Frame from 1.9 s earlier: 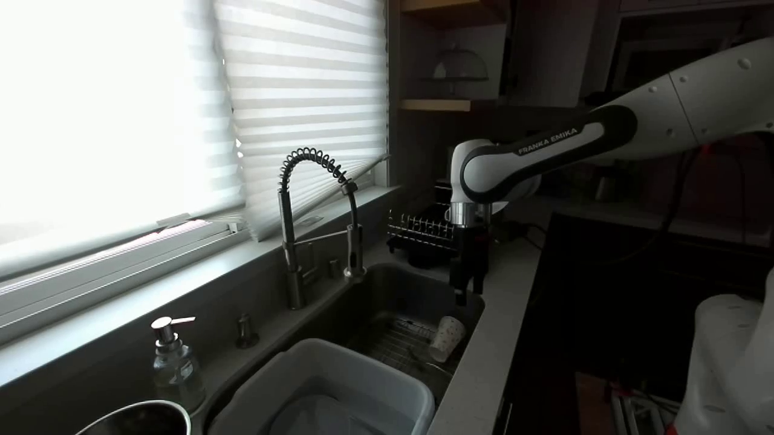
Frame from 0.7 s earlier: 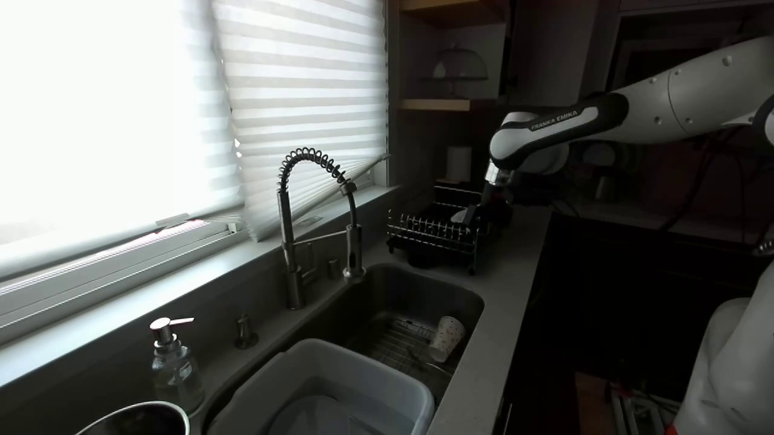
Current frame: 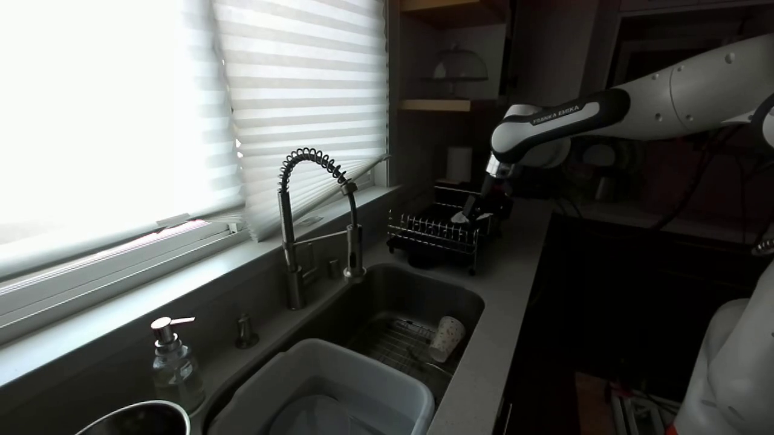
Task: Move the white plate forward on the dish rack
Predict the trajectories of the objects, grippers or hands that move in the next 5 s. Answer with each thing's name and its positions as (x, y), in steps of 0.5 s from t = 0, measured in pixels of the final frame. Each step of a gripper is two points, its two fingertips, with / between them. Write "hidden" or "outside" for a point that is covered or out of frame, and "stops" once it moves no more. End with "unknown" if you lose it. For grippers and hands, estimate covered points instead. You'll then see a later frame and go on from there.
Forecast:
white plate: (479, 210) (479, 210) (479, 210) (479, 210) (479, 210) (478, 207) (480, 200) (482, 194) (472, 185) (459, 186) (449, 189)
gripper: (491, 233)/(469, 233) (514, 194)/(490, 192) (525, 195)/(501, 191) (520, 204)/(497, 201) (512, 208)/(497, 204) (505, 209)/(504, 209) (503, 204)/(503, 204) (498, 185)/(498, 185) (487, 174)/(487, 173) (474, 171)/(474, 171) (460, 169)/(460, 169)

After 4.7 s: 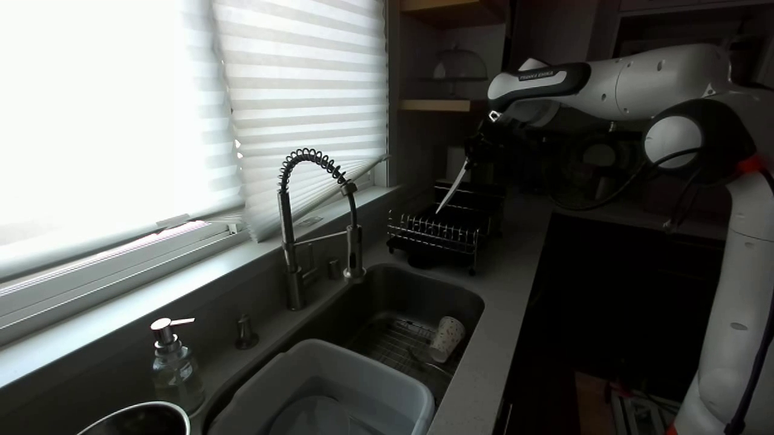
gripper: (467, 170)/(467, 170) (458, 171)/(458, 171) (458, 173)/(458, 173) (457, 179)/(457, 179) (456, 181)/(456, 181) (455, 174)/(455, 173) (453, 178)/(452, 178) (453, 181)/(443, 176) (460, 180)/(437, 169) (472, 166)/(449, 156) (515, 149)/(488, 144)

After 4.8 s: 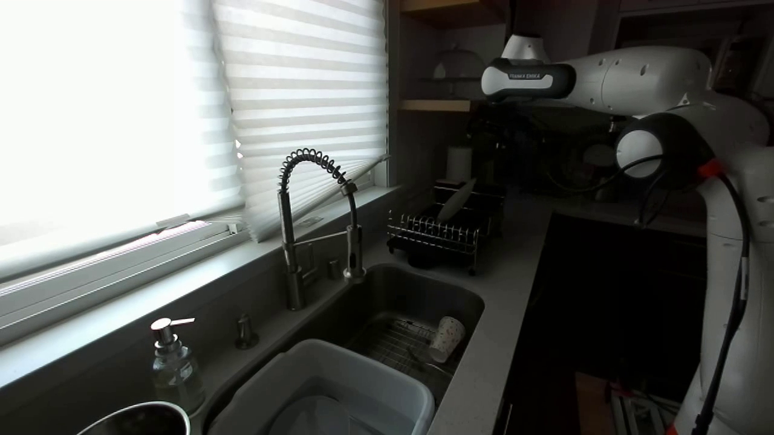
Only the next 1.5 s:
gripper: (496, 153)/(471, 146) (531, 154)/(503, 150) (535, 163)/(507, 156) (534, 165)/(507, 157)

